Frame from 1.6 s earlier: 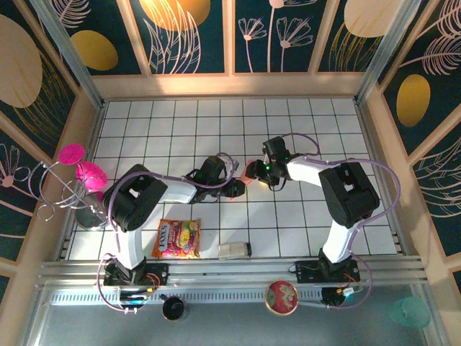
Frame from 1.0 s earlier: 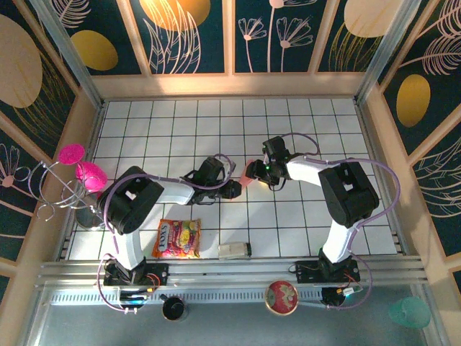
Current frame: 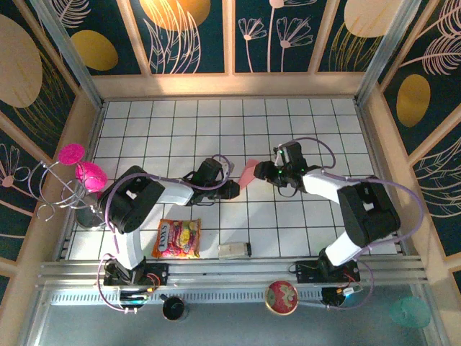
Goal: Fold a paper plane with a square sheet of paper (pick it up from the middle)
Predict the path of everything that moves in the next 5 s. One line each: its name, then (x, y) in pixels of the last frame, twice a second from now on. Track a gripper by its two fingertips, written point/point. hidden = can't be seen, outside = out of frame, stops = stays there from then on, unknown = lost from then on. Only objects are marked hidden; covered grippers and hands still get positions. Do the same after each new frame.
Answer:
robot's left gripper: (237, 190)/(239, 191) (237, 190)/(239, 190) (237, 191)/(240, 191) (237, 190)/(240, 190) (235, 191)/(238, 191) (233, 193)/(236, 193) (229, 182)/(233, 182) (237, 183)/(239, 182) (241, 181)/(242, 180) (238, 183)/(240, 183) (237, 184)/(238, 183)
robot's right gripper: (255, 172)/(264, 176) (243, 174)/(249, 176) (239, 173)/(244, 175) stops

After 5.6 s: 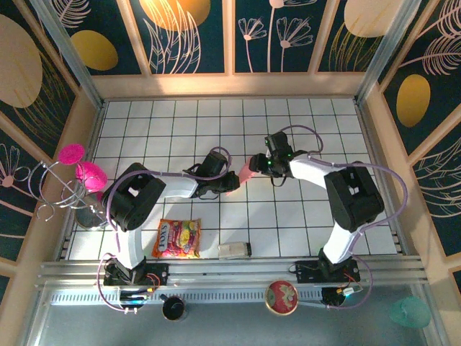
robot's left gripper: (236, 183)/(238, 183) (236, 184)/(237, 184) (235, 185)/(235, 184) (235, 185)/(235, 184) (235, 184)/(235, 184) (235, 185)/(235, 185) (236, 182)/(237, 181) (237, 183)/(237, 183) (234, 186)/(234, 186) (224, 196)/(224, 196) (229, 180)/(229, 180)
robot's right gripper: (252, 166)/(264, 169) (246, 171)/(260, 173) (246, 172)/(261, 173) (251, 167)/(263, 169) (242, 172)/(243, 172) (240, 174)/(240, 174) stops

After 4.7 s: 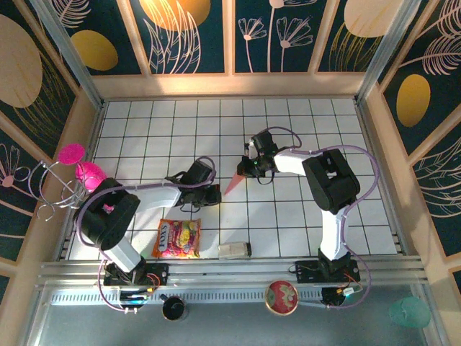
robot's left gripper: (219, 199)/(219, 199) (233, 179)/(233, 179) (231, 183)/(231, 183) (231, 183)/(231, 183) (230, 182)/(230, 182) (230, 182)/(230, 182) (219, 165)/(229, 162) (187, 178)/(208, 169) stops
robot's right gripper: (239, 173)/(239, 173) (238, 173)/(238, 173) (238, 172)/(238, 172) (241, 174)/(241, 174) (242, 170)/(242, 170) (264, 152)/(264, 153) (260, 149)/(269, 152) (231, 165)/(246, 167) (239, 166)/(251, 168) (244, 168)/(251, 169) (249, 167)/(249, 167)

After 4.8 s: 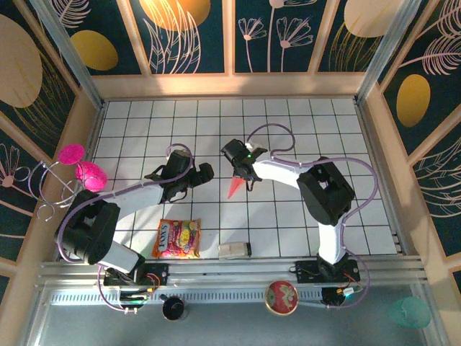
pink folded paper plane: (242, 172) (232, 170) (227, 170) (232, 174) (233, 174) (233, 168) (231, 157) (232, 161) (233, 164) stops
robot's left gripper: (187, 180)/(208, 171) (184, 179)/(202, 169) (196, 182)/(208, 173) (214, 179)/(222, 174) (221, 179)/(224, 177) (218, 167)/(218, 167) (215, 160)/(215, 160) (211, 164)/(216, 163) (219, 165)/(225, 163) (225, 174)/(232, 171) (229, 174)/(239, 169)
robot's right gripper: (250, 170)/(250, 170) (234, 153)/(234, 153) (237, 169)/(237, 169) (241, 169)/(241, 169) (242, 169)/(242, 169) (244, 162)/(244, 162) (245, 154)/(245, 154) (244, 158)/(244, 158) stops

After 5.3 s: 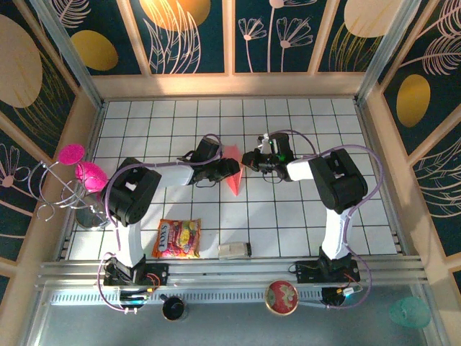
pink folded paper plane: (232, 166) (232, 167) (228, 159) (219, 150) (216, 146) (216, 145) (215, 139) (213, 133) stops
robot's left gripper: (230, 174)/(238, 170) (230, 174)/(234, 172) (226, 166)/(227, 165) (213, 146)/(215, 146) (208, 151)/(213, 151) (207, 153)/(214, 153) (204, 145)/(215, 144) (205, 139)/(216, 138) (175, 123)/(200, 117) (140, 155)/(167, 148) (119, 161)/(146, 154)
robot's right gripper: (240, 160)/(240, 160) (239, 159)/(241, 160) (246, 147)/(255, 151) (258, 152)/(269, 155) (259, 152)/(270, 156) (259, 153)/(270, 156) (260, 154)/(270, 158) (261, 149)/(272, 153) (285, 124)/(309, 130) (324, 141)/(350, 152) (327, 155)/(352, 165)

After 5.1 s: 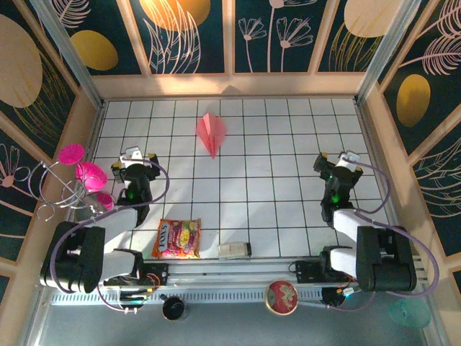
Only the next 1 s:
robot's right gripper: (326, 154)/(351, 164) (318, 153)/(342, 159) (315, 154)/(339, 159)

